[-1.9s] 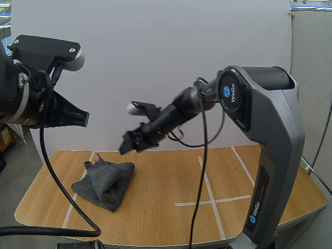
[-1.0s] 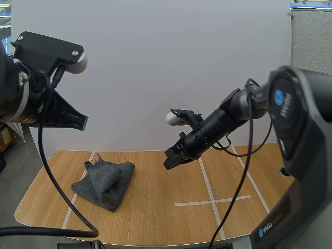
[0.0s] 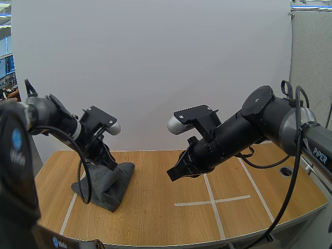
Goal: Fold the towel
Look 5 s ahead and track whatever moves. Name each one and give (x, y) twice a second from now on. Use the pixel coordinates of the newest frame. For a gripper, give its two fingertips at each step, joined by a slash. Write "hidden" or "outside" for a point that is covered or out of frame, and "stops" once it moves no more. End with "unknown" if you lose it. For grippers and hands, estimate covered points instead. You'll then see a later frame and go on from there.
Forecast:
left gripper: (114, 168)/(115, 166) (129, 172)/(133, 168) (123, 177)/(127, 174) (110, 175)/(112, 173) (80, 182)/(84, 178) (75, 186)/(79, 183) (91, 165)/(94, 160) (94, 179)/(98, 176) (83, 196)/(85, 193) (87, 190)/(89, 188) (78, 164)/(80, 162)

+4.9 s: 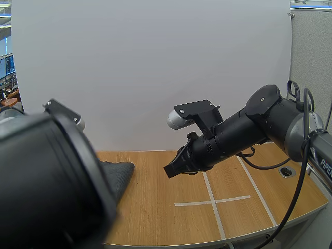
left gripper: (78, 166)/(79, 164) (80, 155)/(82, 154) (93, 152)/(94, 150) (97, 139)/(98, 138) (102, 132)/(102, 131) (107, 146)/(107, 145) (106, 153)/(106, 151) stops
right gripper: (167, 173)/(166, 172) (164, 168)/(164, 167) (164, 167)/(163, 165) (164, 167)/(163, 165) (164, 167)/(163, 165) (164, 167)/(163, 165) (164, 167)/(163, 165) (164, 166)/(163, 165) (163, 161)/(163, 159) (156, 159)/(166, 160) (145, 159)/(159, 164)

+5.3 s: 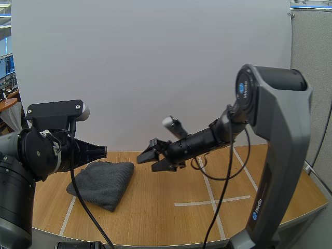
dark gray towel: (102, 185) (102, 185) (102, 185) (101, 184) (100, 183) (99, 183) (108, 185) (134, 189) (166, 185) (178, 184) (178, 184)
left gripper: (106, 153)/(106, 151) (106, 153)/(106, 151) (106, 153)/(106, 151) (106, 153)/(106, 151) (106, 153)/(106, 151) (106, 153)/(106, 151) (106, 153)/(106, 151) (106, 153)/(106, 151) (104, 151)/(104, 150) (103, 148)/(103, 147) (101, 148)/(101, 147)
right gripper: (138, 160)/(153, 168) (124, 176)/(139, 181) (121, 178)/(135, 184) (112, 179)/(125, 185) (110, 177)/(121, 182) (112, 176)/(119, 180) (126, 180)/(127, 181) (153, 183)/(155, 184) (186, 179)/(187, 180) (200, 179)/(203, 180) (198, 169)/(207, 170)

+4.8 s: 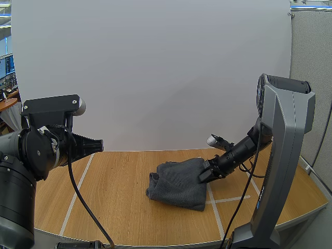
left gripper: (103, 146)/(103, 145) (98, 150)/(98, 149) (88, 159)/(88, 158) (103, 162)/(104, 161) (105, 160)/(106, 159) (115, 166)/(116, 164) (129, 174)/(131, 172) (134, 170)/(141, 168) (145, 175)/(149, 169) (153, 179)/(154, 173) (155, 181)/(157, 178)
right gripper: (199, 178)/(204, 181) (197, 155)/(210, 154) (207, 131)/(206, 125) (201, 125)/(201, 123) (193, 139)/(193, 137) (194, 154)/(193, 152) (189, 164)/(190, 164) (182, 180)/(186, 183) (184, 199)/(188, 201) (187, 204)/(191, 207) (187, 203)/(193, 209)

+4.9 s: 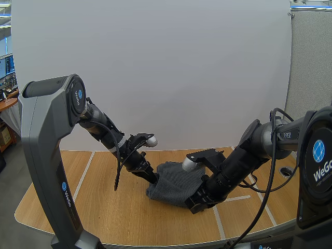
left gripper: (155, 181)/(156, 178) (158, 181)/(160, 177) (161, 181)/(163, 176) (158, 188)/(161, 182) (155, 194)/(159, 189) (157, 193)/(160, 187) (158, 191)/(162, 186) (157, 193)/(160, 187) (135, 176)/(143, 175) (129, 173)/(141, 176) (135, 176)/(148, 177)
right gripper: (187, 204)/(192, 210) (187, 199)/(193, 204) (188, 194)/(194, 199) (189, 195)/(194, 200) (190, 194)/(195, 200) (189, 187)/(196, 193) (188, 179)/(197, 185) (188, 177)/(195, 183) (187, 167)/(196, 169) (186, 166)/(193, 167) (188, 162)/(191, 162)

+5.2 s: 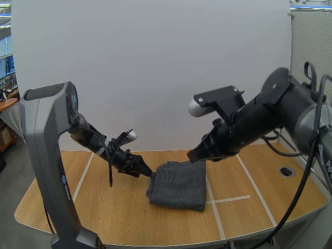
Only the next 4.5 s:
dark gray towel: (178, 186) (179, 185) (179, 185) (178, 184) (176, 182) (133, 177) (84, 176) (61, 170) (58, 168) (60, 166)
left gripper: (138, 176)/(151, 174) (146, 178)/(159, 176) (154, 180)/(167, 177) (160, 181)/(169, 178) (164, 181)/(169, 179) (123, 175)/(126, 174) (76, 175)/(78, 174) (53, 169)/(56, 168) (49, 167)/(52, 166) (52, 165)/(54, 164)
right gripper: (190, 157)/(191, 157) (191, 153)/(192, 152) (192, 149)/(192, 147) stops

